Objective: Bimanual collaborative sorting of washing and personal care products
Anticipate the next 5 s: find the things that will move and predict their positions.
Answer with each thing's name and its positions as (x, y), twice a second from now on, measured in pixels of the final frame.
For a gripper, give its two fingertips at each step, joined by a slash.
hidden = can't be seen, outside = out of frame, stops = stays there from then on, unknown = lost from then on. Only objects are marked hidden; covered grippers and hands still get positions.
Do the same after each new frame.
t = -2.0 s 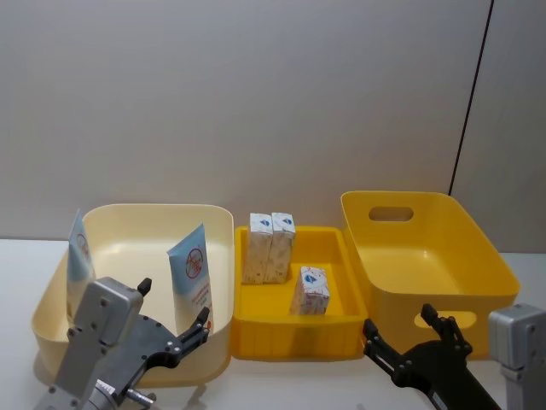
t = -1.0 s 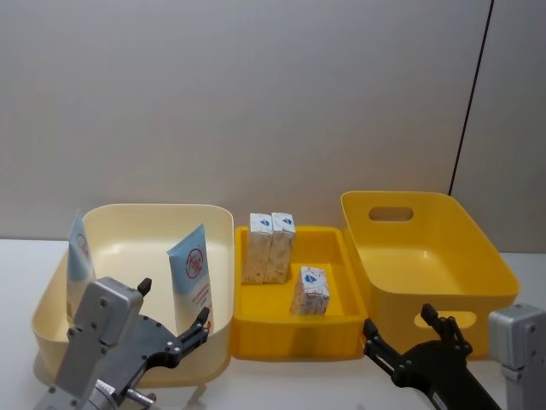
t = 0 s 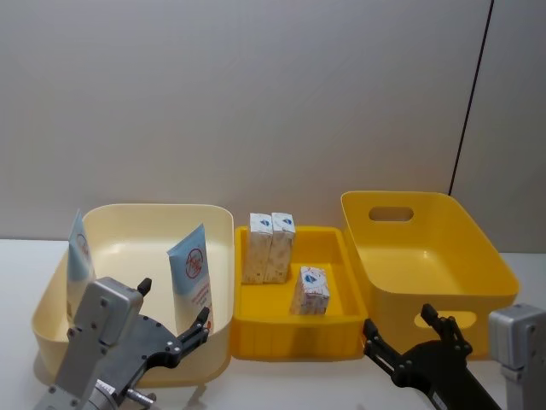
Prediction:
robot's right gripper: (367, 323)/(424, 306) (356, 311)/(412, 294) (331, 301)/(385, 284) (309, 309)/(363, 294) (302, 300)/(357, 288) (295, 297)/(348, 289) (289, 289)/(341, 281) (282, 283)/(333, 275) (280, 282)/(330, 274) (282, 281)/(325, 274) (293, 279)/(314, 276)

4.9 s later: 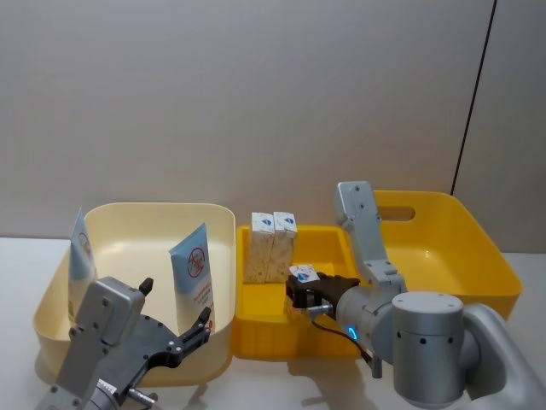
patterned tissue pack: (302, 290) (302, 289) (307, 251) (312, 214) (328, 181) (386, 168) (432, 163) (430, 193) (428, 231) (412, 263) (406, 269)
robot's right gripper: (292, 279)/(316, 275) (293, 279)/(314, 276) (292, 271)/(313, 268) (290, 223)/(311, 220) (317, 147)/(339, 142) (403, 107)/(427, 100) (421, 141)/(444, 135) (410, 173)/(432, 167) (418, 192)/(445, 185) (409, 201)/(461, 188) (409, 203)/(464, 190)

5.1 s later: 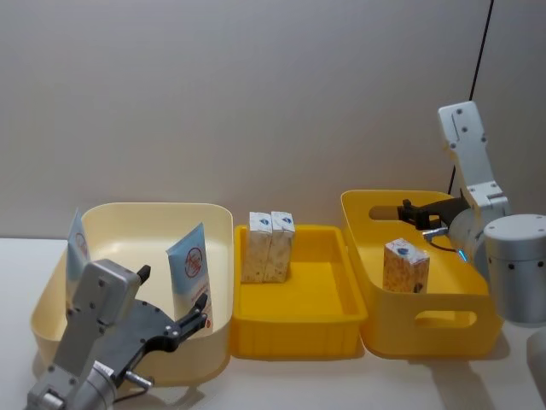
blue and white tube: (192, 283) (192, 283) (192, 283) (191, 283) (190, 283) (188, 283) (190, 279) (194, 275) (197, 271) (197, 252) (193, 213)
robot's left gripper: (148, 268)/(203, 296) (153, 259)/(205, 285) (162, 253)/(211, 277) (170, 253)/(210, 271) (182, 258)/(198, 265) (184, 259)/(195, 265) (184, 259)/(195, 265) (184, 259)/(196, 264) (195, 240)/(206, 246) (195, 219)/(206, 226) (177, 181)/(189, 188)

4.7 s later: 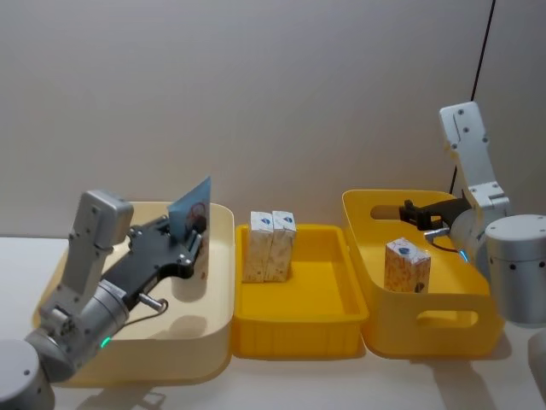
blue and white tube: (190, 243) (195, 199) (199, 155) (205, 137) (210, 134) (214, 135) (218, 137) (221, 141) (220, 146) (219, 152) (218, 153)
robot's left gripper: (189, 211)/(200, 218) (177, 157)/(189, 165) (194, 115)/(206, 124) (204, 101)/(217, 110) (208, 100)/(221, 109) (214, 101)/(227, 110) (217, 102)/(229, 110) (217, 107)/(230, 116) (221, 111)/(234, 119) stops
robot's right gripper: (409, 204)/(464, 190) (401, 201)/(455, 187) (371, 199)/(422, 180) (339, 204)/(386, 179) (309, 201)/(354, 171) (264, 207)/(304, 170) (221, 213)/(256, 170) (209, 198)/(245, 154) (198, 195)/(234, 152) (192, 195)/(222, 159) (191, 194)/(218, 162)

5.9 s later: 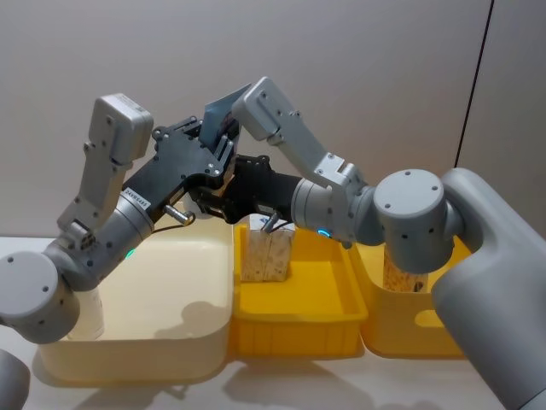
patterned tissue pack: (405, 269) (405, 269) (405, 269) (405, 269) (405, 269) (405, 269) (405, 269) (409, 271) (419, 276) (429, 280) (429, 280)
blue and white tube: (215, 153) (215, 153) (215, 153) (228, 146) (271, 132) (331, 126) (375, 137) (393, 166) (399, 210) (406, 255) (406, 255)
robot's left gripper: (222, 111)/(234, 120) (222, 111)/(234, 120) (219, 108)/(239, 121) (207, 99)/(253, 130) stops
robot's right gripper: (193, 191)/(214, 165) (194, 190)/(213, 166) (194, 190)/(213, 166) (200, 184)/(221, 160) (247, 160)/(268, 138) (314, 148)/(336, 127) (366, 158)/(388, 137) (389, 186)/(409, 167) (392, 221)/(425, 192) (395, 232)/(430, 203) (397, 235)/(432, 207)

